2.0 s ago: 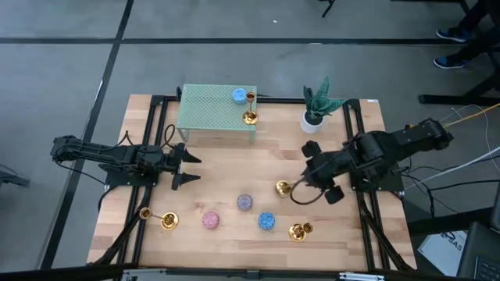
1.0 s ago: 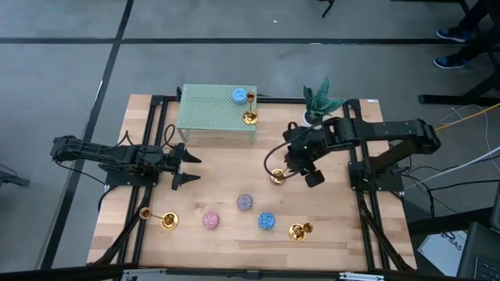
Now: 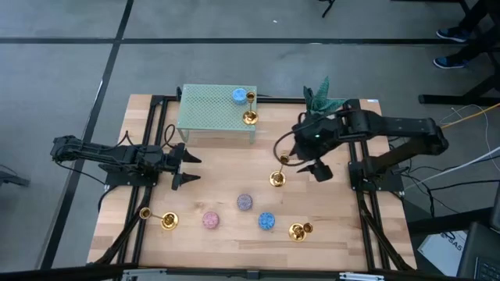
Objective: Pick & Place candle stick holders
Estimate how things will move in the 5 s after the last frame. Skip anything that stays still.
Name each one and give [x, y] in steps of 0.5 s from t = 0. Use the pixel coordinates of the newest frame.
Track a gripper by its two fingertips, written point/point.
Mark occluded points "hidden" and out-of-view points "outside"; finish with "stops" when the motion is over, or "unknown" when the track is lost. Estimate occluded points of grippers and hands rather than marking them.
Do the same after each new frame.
gold candlestick holder: [280, 171] [280, 171] [280, 171] [280, 171] [280, 171] [278, 166] [274, 155] [266, 140] [247, 138] [231, 134] [223, 125]
robot's right gripper: [298, 172]/[291, 156] [301, 171]/[298, 156] [288, 176]/[285, 161] [280, 170]/[279, 156] [280, 167]/[280, 162] [280, 165]/[280, 163] [276, 148]/[276, 146] [267, 132]/[267, 129] [247, 130]/[247, 127] [230, 125]/[230, 122] [224, 117]/[224, 115]

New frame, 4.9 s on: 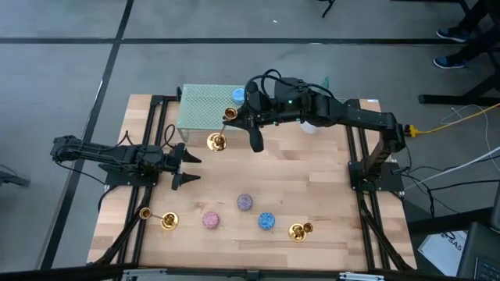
gold candlestick holder: [222, 130] [226, 108] [227, 104] [228, 100] [230, 95] [231, 97] stops
robot's right gripper: [224, 120]/[224, 118] [228, 98]/[228, 95] [228, 89]/[228, 86] [227, 84]/[228, 82] [227, 86]/[228, 84] [226, 88]/[228, 85] [226, 90]/[228, 83] [227, 95]/[231, 84] [240, 96]/[245, 84] [247, 94]/[251, 80] [251, 110]/[254, 95]

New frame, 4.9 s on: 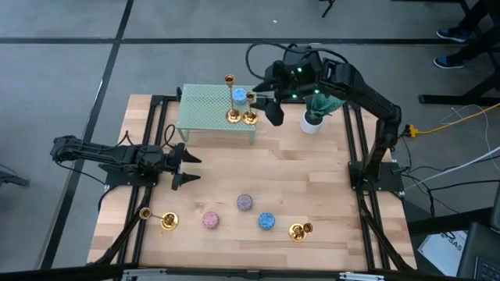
robot's right gripper: [250, 106]/[253, 92] [264, 124]/[264, 108] [300, 136]/[297, 118] [326, 172]/[316, 153] [345, 195]/[330, 177] [346, 196]/[331, 178] [321, 210]/[309, 193] [311, 235]/[303, 218] [317, 259]/[309, 240] [335, 272]/[325, 252] [343, 256]/[338, 236]

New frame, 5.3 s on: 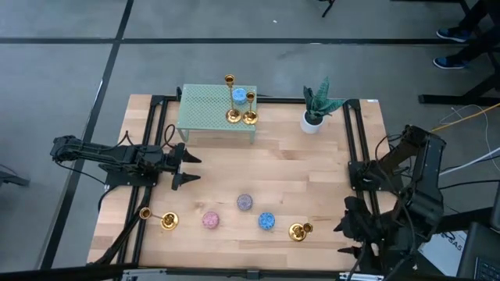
gold candlestick holder: [301, 231] [301, 231] [301, 231] [301, 231] [301, 231] [301, 231] [301, 232] [295, 234] [285, 231] [272, 225] [258, 218]
robot's right gripper: [338, 250]/[335, 231] [333, 254]/[331, 236] [332, 254]/[330, 236] [325, 248]/[325, 231] [308, 240]/[310, 223] [301, 233]/[305, 220] [303, 230]/[304, 225] [298, 233]/[299, 227] [288, 230]/[289, 223] [277, 224]/[278, 216] [263, 219]/[263, 211]

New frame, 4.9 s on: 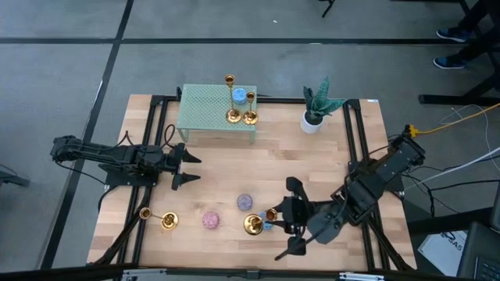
gold candlestick holder: [260, 221] [248, 209] [239, 189] [241, 183] [236, 162] [228, 161] [240, 186] [251, 189] [258, 186] stops
robot's right gripper: [266, 219]/[266, 212] [251, 208]/[251, 201] [243, 188]/[242, 180] [240, 178]/[239, 170] [236, 162]/[234, 156] [231, 134]/[231, 133] [235, 136]/[235, 135] [255, 160]/[253, 150] [263, 178]/[257, 167] [269, 187]/[263, 180] [272, 185]/[265, 179]

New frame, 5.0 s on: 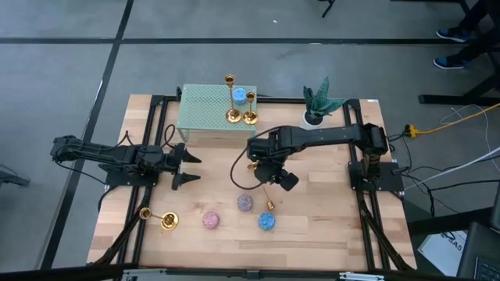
gold candlestick holder: [261, 184] [257, 186] [252, 188] [248, 191] [246, 191] [247, 191] [247, 191] [247, 191] [247, 191] [245, 193] [243, 194]
purple patterned round tin: [245, 203] [245, 203] [245, 203] [245, 203] [245, 203] [245, 203] [245, 203] [245, 203] [245, 203] [237, 204] [228, 205]
robot's right gripper: [272, 184]/[265, 178] [262, 181]/[256, 175] [266, 183]/[259, 178] [270, 184]/[262, 181] [264, 188]/[258, 182] [254, 190]/[252, 183] [246, 193]/[247, 187] [248, 192]/[242, 186] [247, 190]/[241, 189] [248, 189]/[242, 188] [245, 192]/[239, 190]

